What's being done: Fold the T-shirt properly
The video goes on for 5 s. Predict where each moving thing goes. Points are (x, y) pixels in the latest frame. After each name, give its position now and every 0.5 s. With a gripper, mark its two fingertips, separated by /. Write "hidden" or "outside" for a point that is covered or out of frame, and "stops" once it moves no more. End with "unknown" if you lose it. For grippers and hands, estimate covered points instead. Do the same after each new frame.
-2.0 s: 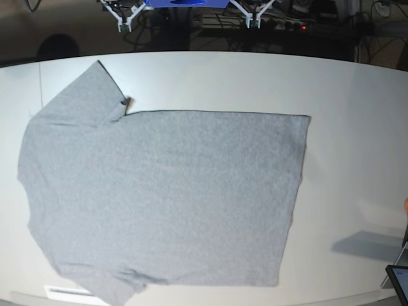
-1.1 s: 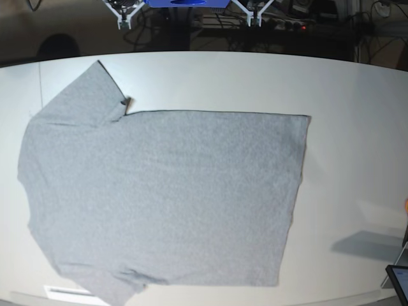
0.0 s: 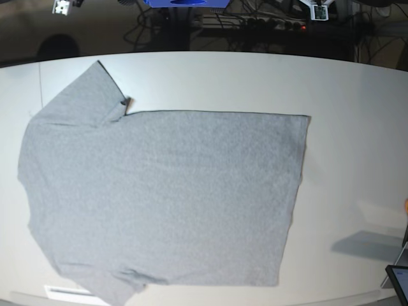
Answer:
robot's left gripper: (308, 19)/(308, 19) (341, 46)/(341, 46) (357, 67)/(357, 67) (357, 68)/(357, 68) (357, 67)/(357, 67) (357, 67)/(357, 67) (357, 67)/(357, 67) (356, 71)/(356, 71) (357, 88)/(344, 93) (338, 96)/(326, 104) (304, 118)/(291, 124)
robot's right gripper: (74, 5)/(71, 4) (62, 35)/(59, 34) (79, 66)/(76, 66) (93, 73)/(76, 67) (94, 71)/(79, 63) (106, 77)/(92, 69) (104, 81)/(93, 75) (100, 77)/(99, 77) stops

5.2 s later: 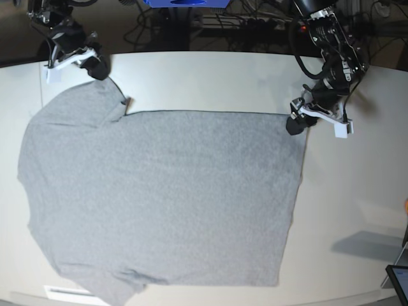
grey T-shirt: (155, 191) (157, 190) (163, 187) (164, 187) (165, 190) (169, 195) (169, 198) (169, 201) (166, 206) (162, 215) (162, 215)
robot's left gripper: (298, 121)/(286, 127) (290, 126)/(290, 126) (299, 115)/(298, 115) (301, 118)/(300, 118) (294, 119)/(293, 120) (317, 136)/(316, 137) (299, 134)/(299, 134) (286, 149)/(286, 150) (294, 172)/(294, 173) (305, 178)/(305, 179) (305, 181)/(305, 182)
robot's right gripper: (101, 77)/(101, 76) (101, 77)/(101, 76) (95, 92)/(94, 92) (93, 113)/(92, 113) (95, 141)/(94, 141) (91, 167)/(90, 167) (84, 181)/(83, 181) (91, 190)/(90, 190) (87, 200)/(86, 200) (79, 210)/(78, 210) (84, 208)/(83, 207)

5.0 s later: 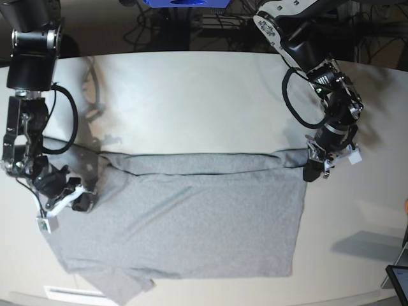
grey T-shirt: (162, 215) (162, 215) (162, 215) (162, 215) (162, 215) (163, 212) (167, 192) (169, 175) (168, 168) stops
robot's left gripper: (305, 181)/(305, 182) (313, 176)/(312, 187) (331, 162)/(312, 165) (315, 160)/(314, 160) (305, 159)/(305, 159) (306, 152)/(306, 152) (313, 123)/(313, 123) (325, 100)/(325, 100) (330, 108)/(330, 108) (335, 104)/(335, 104) (335, 101)/(334, 101)
robot's right gripper: (84, 208)/(83, 207) (86, 209)/(69, 206) (77, 174)/(58, 176) (70, 175)/(70, 175) (72, 168)/(72, 168) (71, 162)/(71, 162) (69, 140)/(68, 140) (68, 122)/(68, 122) (63, 111)/(62, 111) (91, 109)/(87, 110) (114, 97)/(98, 104)

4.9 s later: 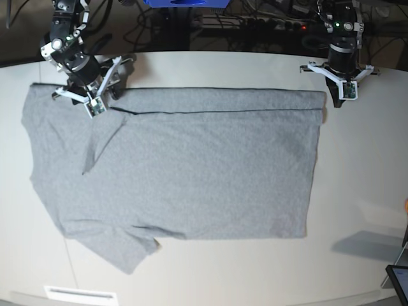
robot's right gripper: (113, 98)/(99, 104) (113, 108)/(97, 115) (111, 109)/(94, 116) (105, 110)/(89, 117) (98, 112)/(97, 112) (97, 117)/(97, 118) (95, 135)/(95, 135) (101, 113)/(83, 119) (106, 110)/(88, 117) (118, 112)/(101, 119) (104, 111)/(84, 118)

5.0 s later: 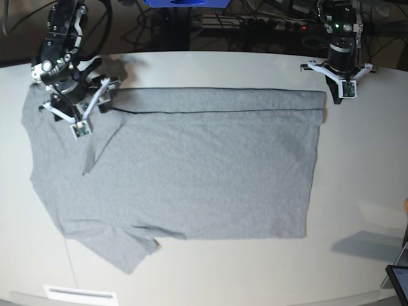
robot's left gripper: (334, 98)/(334, 98) (334, 98)/(334, 98) (334, 98)/(334, 98) (334, 98)/(334, 98) (334, 98)/(334, 98) (344, 96)/(344, 96) (343, 92)/(342, 92) (309, 108)/(308, 108) (285, 109)/(285, 109) (288, 108)/(288, 108) (288, 108)/(288, 108)
robot's right gripper: (102, 111)/(80, 117) (108, 110)/(85, 116) (111, 107)/(95, 112) (111, 113)/(95, 118) (102, 124)/(101, 124) (123, 138)/(122, 139) (131, 135)/(120, 141) (77, 133)/(59, 139) (34, 109)/(17, 111) (42, 96)/(22, 101) (47, 96)/(27, 100)

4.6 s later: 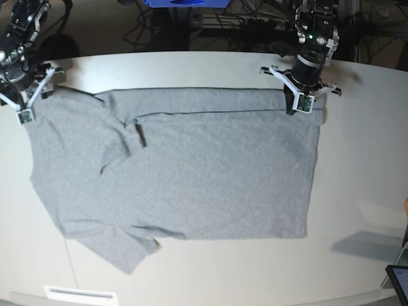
robot's left gripper: (288, 108)/(288, 108) (288, 108)/(288, 108) (292, 103)/(291, 103) (311, 98)/(310, 98) (311, 99)/(311, 98) (311, 98)/(311, 98) (311, 98)/(311, 98) (299, 120)/(299, 120) (295, 111)/(295, 111) (296, 102)/(296, 102) (300, 94)/(300, 94)
robot's right gripper: (42, 96)/(22, 100) (44, 96)/(30, 99) (35, 101)/(34, 101) (34, 104)/(33, 104) (31, 112)/(30, 112) (28, 114)/(27, 114) (34, 113)/(20, 116) (39, 124)/(26, 127) (50, 118)/(50, 118) (56, 115)/(55, 115) (56, 110)/(56, 110)

